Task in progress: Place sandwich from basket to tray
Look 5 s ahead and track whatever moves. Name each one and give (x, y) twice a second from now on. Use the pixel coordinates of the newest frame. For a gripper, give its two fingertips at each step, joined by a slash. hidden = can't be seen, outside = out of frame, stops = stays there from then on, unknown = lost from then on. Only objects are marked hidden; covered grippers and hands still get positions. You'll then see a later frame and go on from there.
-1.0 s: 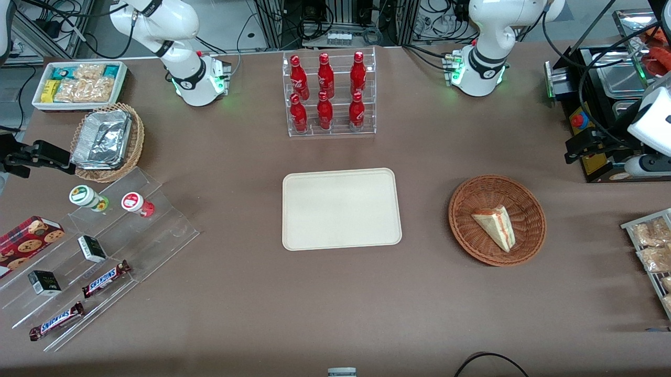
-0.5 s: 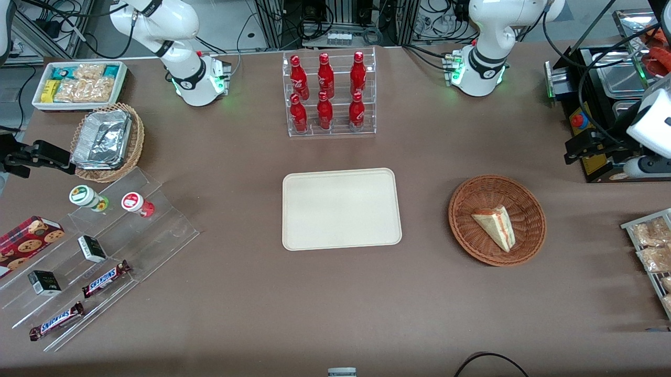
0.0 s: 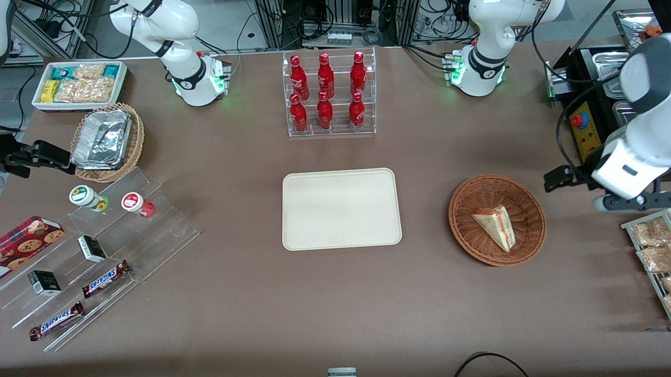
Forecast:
triangular sandwich: (496, 226) (496, 226) (496, 226) (496, 226) (496, 226) (496, 227) (497, 228) (497, 227) (495, 223) (445, 215) (389, 206)
gripper: (548, 189)/(587, 186) (523, 211)/(554, 200) (500, 216)/(525, 200) (493, 218)/(516, 203) (490, 221)/(513, 207) (489, 223)/(509, 210) (495, 221)/(501, 216) (500, 219)/(504, 217) (505, 212)/(510, 210) (445, 198)/(450, 197) (378, 190)/(383, 189)

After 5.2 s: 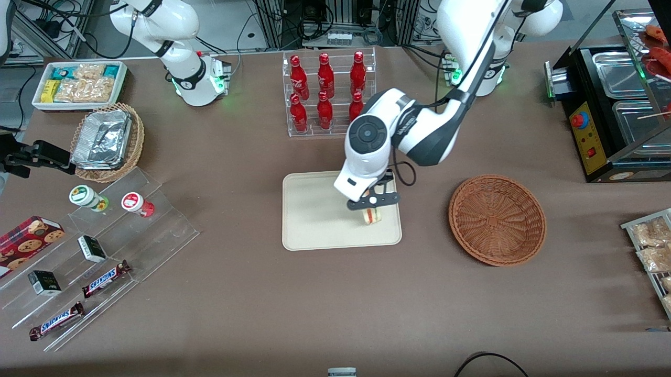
triangular sandwich: (369, 202) (352, 200) (344, 199) stops
gripper: (366, 189)/(371, 188) (347, 188)/(351, 188) (341, 189)/(345, 189) (338, 189)/(348, 189) (328, 192)/(357, 190) (356, 187)/(389, 181) (420, 179)/(456, 169) (475, 178)/(514, 167) (531, 155)/(573, 147) (557, 142)/(600, 137) (559, 140)/(602, 137)

